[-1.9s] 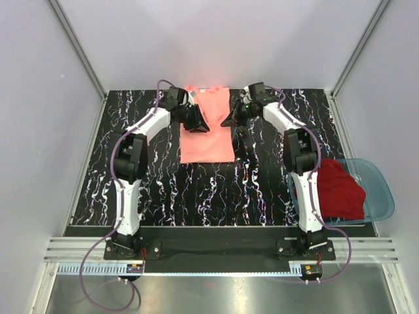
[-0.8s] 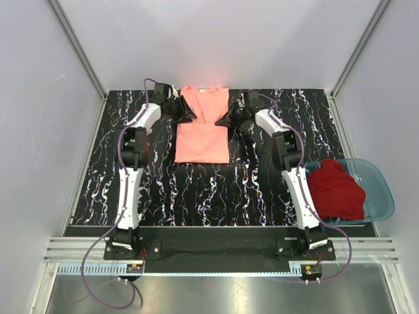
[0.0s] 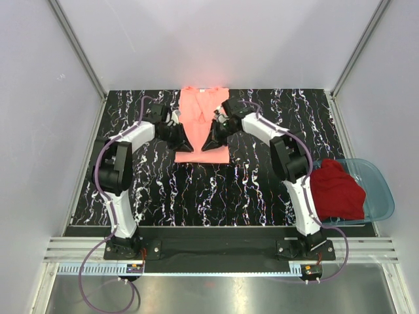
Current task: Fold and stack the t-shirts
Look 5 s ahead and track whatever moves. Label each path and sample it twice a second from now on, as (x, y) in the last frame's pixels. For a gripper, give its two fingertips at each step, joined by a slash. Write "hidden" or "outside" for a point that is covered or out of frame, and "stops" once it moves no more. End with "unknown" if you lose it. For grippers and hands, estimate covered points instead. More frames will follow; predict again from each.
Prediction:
robot's left gripper: (191, 150)/(193, 149) (186, 164)/(187, 163) (180, 165)/(181, 164) (183, 146)/(184, 145) (187, 130)/(188, 129) (186, 126)/(187, 125) (173, 130)/(179, 125) (170, 167)/(178, 161) (175, 166)/(182, 159) (177, 163)/(183, 157) (180, 160)/(181, 160)
robot's right gripper: (203, 150)/(203, 150) (199, 161)/(199, 161) (216, 170)/(216, 170) (218, 155)/(218, 155) (212, 131)/(212, 131) (220, 127)/(220, 127) (232, 120)/(237, 128) (233, 156)/(242, 165) (228, 156)/(236, 164) stops

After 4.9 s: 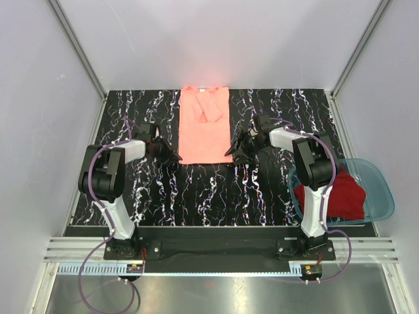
salmon pink t-shirt: (205, 126) (205, 126) (204, 127) (202, 137) (208, 168) (207, 187) (207, 179) (207, 169) (208, 161) (211, 154) (212, 149)
robot's left gripper: (179, 161)/(181, 159) (181, 160)/(181, 160) (181, 160)/(181, 160) (179, 172)/(179, 172) (178, 205)/(178, 205) (172, 234)/(172, 234) (178, 198)/(178, 198) (176, 162)/(176, 162) (186, 138)/(186, 138) (193, 131)/(193, 131) (184, 117)/(192, 113)
robot's right gripper: (226, 156)/(235, 163) (226, 157)/(233, 163) (228, 160)/(229, 161) (230, 169)/(230, 169) (236, 209)/(236, 209) (234, 238)/(234, 238) (230, 205)/(230, 205) (231, 174)/(231, 174) (235, 155)/(235, 155) (240, 144)/(240, 144) (242, 124)/(251, 131)

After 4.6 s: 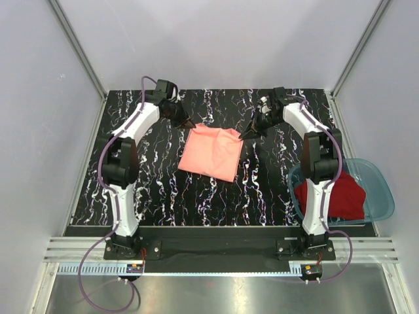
salmon pink t-shirt: (212, 152) (212, 147) (211, 147) (211, 147) (211, 149) (205, 162) (192, 175) stops
robot's left gripper: (194, 126)/(194, 126) (178, 112)/(186, 108) (189, 116)/(197, 115) (190, 137)/(199, 136) (194, 157)/(202, 156) (189, 151)/(200, 150) (203, 165)/(215, 167) (204, 174)/(216, 179) (207, 176)/(211, 178) (208, 179)/(208, 179) (206, 171)/(206, 171)
robot's right gripper: (240, 139)/(240, 139) (247, 122)/(256, 128) (243, 125)/(252, 132) (240, 122)/(247, 128) (235, 130)/(235, 131) (227, 171)/(227, 171) (226, 176)/(236, 182) (230, 190)/(239, 198) (228, 185)/(234, 192) (227, 183)/(230, 188) (222, 174)/(222, 174)

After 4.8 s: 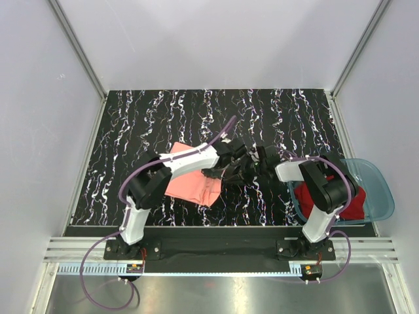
salmon pink t-shirt: (193, 175) (193, 175) (193, 175) (195, 175) (197, 175) (198, 175) (202, 177) (204, 177) stops
robot's left gripper: (206, 175)/(206, 175) (206, 171)/(206, 171) (210, 170)/(210, 170) (214, 169)/(214, 169) (219, 170)/(219, 170) (222, 172)/(222, 172) (222, 176)/(227, 178) (224, 170)/(227, 170) (224, 188)/(226, 188) (225, 192)/(226, 192) (224, 199)/(225, 199)
robot's right gripper: (225, 179)/(226, 180) (215, 175)/(215, 175) (215, 175)/(215, 175) (216, 176)/(216, 176) (215, 176)/(215, 176) (218, 177)/(218, 177) (231, 178)/(231, 178) (236, 164)/(244, 170) (229, 154)/(236, 159) (226, 153)/(233, 158) (229, 156)/(229, 156)

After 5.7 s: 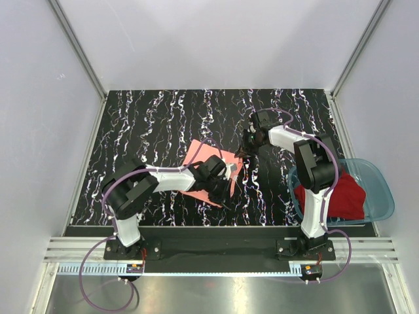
robot's left gripper: (231, 208)/(231, 208) (222, 168)/(229, 170) (174, 159)/(182, 156) (182, 174)/(184, 172) (187, 203)/(193, 200) (177, 178)/(187, 174) (179, 147)/(192, 147) (181, 146)/(189, 145) (179, 143)/(190, 141) (174, 140)/(188, 140) (181, 144)/(193, 144)
robot's right gripper: (237, 157)/(237, 157) (236, 151)/(251, 155) (212, 187)/(223, 190) (223, 208)/(223, 208) (234, 182)/(234, 182) (233, 151)/(246, 154) (225, 164)/(238, 169) (226, 162)/(226, 162) (237, 163)/(237, 163) (241, 161)/(241, 161) (244, 173)/(244, 173)

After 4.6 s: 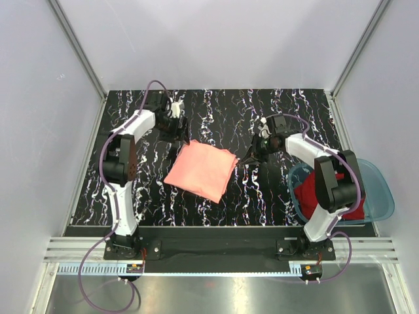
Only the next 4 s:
salmon pink t-shirt: (202, 170) (203, 171) (204, 173) (195, 164) (166, 131) (148, 115) (140, 106) (134, 106) (130, 107)
robot's left gripper: (175, 142)/(189, 143) (183, 144)/(194, 143) (193, 148)/(195, 147) (182, 142)/(182, 142) (151, 103)/(151, 103) (129, 94)/(129, 94) (119, 86)/(119, 86) (97, 81)/(115, 81) (150, 83)/(171, 82)
robot's right gripper: (242, 163)/(242, 163) (244, 173)/(244, 174) (243, 173)/(243, 173) (243, 175)/(243, 175) (243, 174)/(243, 174) (242, 171)/(242, 171) (240, 168)/(240, 168) (239, 168)/(239, 168) (245, 168)/(245, 168)

